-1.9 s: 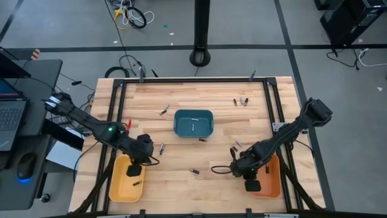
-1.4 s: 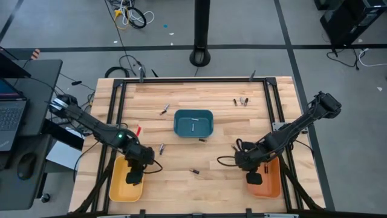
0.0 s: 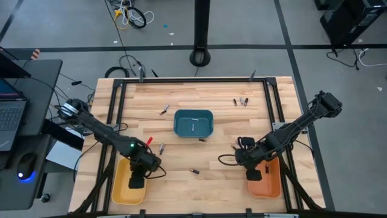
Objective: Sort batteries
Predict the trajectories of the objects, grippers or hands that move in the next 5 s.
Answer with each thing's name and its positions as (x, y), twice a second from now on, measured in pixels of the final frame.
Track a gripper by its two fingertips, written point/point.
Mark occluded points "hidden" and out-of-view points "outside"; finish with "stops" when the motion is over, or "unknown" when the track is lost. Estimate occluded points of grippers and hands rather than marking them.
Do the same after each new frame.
robot's left gripper: (140, 179)/(140, 179) (152, 149)/(152, 149) (168, 118)/(168, 118) (178, 117)/(178, 117) (176, 113)/(176, 114) stops
robot's right gripper: (242, 165)/(242, 164) (237, 157)/(237, 157) (224, 135)/(224, 135) (228, 114)/(228, 114) (239, 95)/(242, 94) (239, 98)/(243, 96) (240, 100)/(244, 98) (240, 101)/(242, 100) (240, 101)/(241, 100) (236, 101)/(237, 100) (209, 106)/(209, 105)

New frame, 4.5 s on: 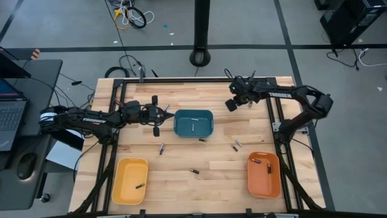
robot's right gripper: (236, 101)/(237, 100) (209, 106)/(209, 105) (191, 120)/(191, 118) (194, 120)/(195, 119) (194, 121)/(195, 118) (200, 131)/(200, 130) (207, 150)/(207, 149) (206, 149)/(206, 147) (207, 145)/(209, 140) (205, 144)/(206, 140) (205, 142)/(206, 141)

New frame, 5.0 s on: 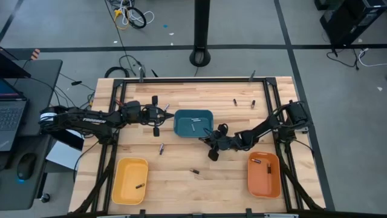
slim black and gold battery: (202, 139) (203, 142) (203, 144) (195, 143) (189, 142) (189, 141) (189, 140) (189, 139) (183, 136) hidden hidden
robot's left gripper: (174, 115)/(174, 116) (174, 115)/(174, 116) (174, 127)/(174, 128) (181, 133)/(179, 137) (187, 137)/(184, 143) (188, 139)/(186, 145) (189, 138)/(187, 143) (189, 138)/(188, 140) (188, 135)/(188, 137) (168, 141)/(167, 143) (137, 158)/(137, 159)
robot's right gripper: (205, 142)/(206, 141) (206, 145)/(207, 143) (206, 145)/(206, 144) (198, 145)/(198, 144) (193, 143)/(193, 141) (193, 141)/(193, 140) (192, 140)/(192, 139) (192, 140)/(192, 139) (193, 141)/(195, 135) (198, 138)/(199, 132) (200, 138)/(201, 133)

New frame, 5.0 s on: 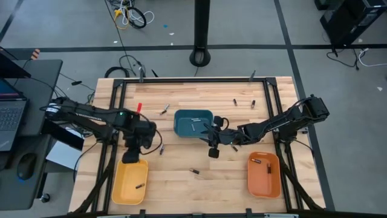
robot's left gripper: (137, 158)/(137, 159) (135, 177)/(135, 178) (130, 176)/(130, 178) (131, 175)/(131, 179) (135, 175)/(135, 175) (156, 159)/(156, 159) (178, 140)/(178, 140) (182, 138)/(182, 138) (180, 131)/(180, 132) stops
robot's right gripper: (200, 138)/(201, 133) (201, 138)/(202, 133) (201, 138)/(202, 133) (201, 138)/(202, 133) (202, 136)/(203, 132) (215, 133)/(216, 132) (234, 138)/(235, 136) (238, 141)/(240, 138) (234, 147)/(236, 144) (235, 151)/(237, 147) (237, 151)/(239, 147)

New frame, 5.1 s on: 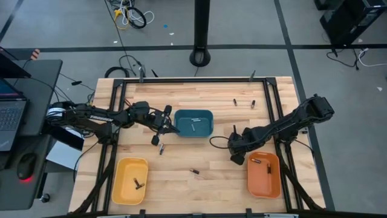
slim black and gold battery: hidden hidden hidden hidden (196, 130) (194, 128) (192, 126) (191, 126) (191, 127) (190, 129) (181, 131)
robot's left gripper: (180, 132)/(180, 132) (180, 132)/(180, 132) (180, 132)/(180, 132) (181, 129)/(181, 129) (183, 120)/(182, 128) (183, 119)/(181, 128) (195, 123)/(193, 132) (194, 126)/(193, 130) (194, 127)/(193, 129) (192, 128)/(191, 130) (183, 130)/(183, 132)
robot's right gripper: (237, 150)/(239, 147) (237, 149)/(238, 148) (229, 149)/(230, 148) (214, 142)/(214, 141) (195, 131)/(195, 130) (192, 128)/(192, 127) (192, 128)/(192, 126) (192, 128)/(192, 126) (192, 129)/(192, 126) (196, 128)/(198, 120) (203, 130)/(205, 123)

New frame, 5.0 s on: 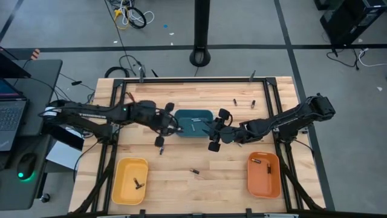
slim black and gold battery: (181, 131) hidden hidden hidden hidden hidden hidden (136, 174) stops
robot's left gripper: (183, 130)/(183, 132) (156, 151)/(155, 153) (141, 166)/(140, 167) (137, 170)/(137, 171) (135, 169)/(135, 171) (135, 171)/(135, 175) (138, 170)/(137, 173) (153, 152)/(153, 152) (170, 134)/(170, 135) (164, 129)/(164, 130) (177, 120)/(177, 120)
robot's right gripper: (203, 130)/(205, 123) (204, 131)/(207, 124) (205, 130)/(207, 123) (204, 128)/(206, 121) (204, 127)/(206, 121) (204, 127)/(206, 121) (204, 129)/(206, 122) (206, 130)/(207, 128) (212, 132)/(213, 130) (214, 131)/(215, 129) (230, 138)/(231, 136)

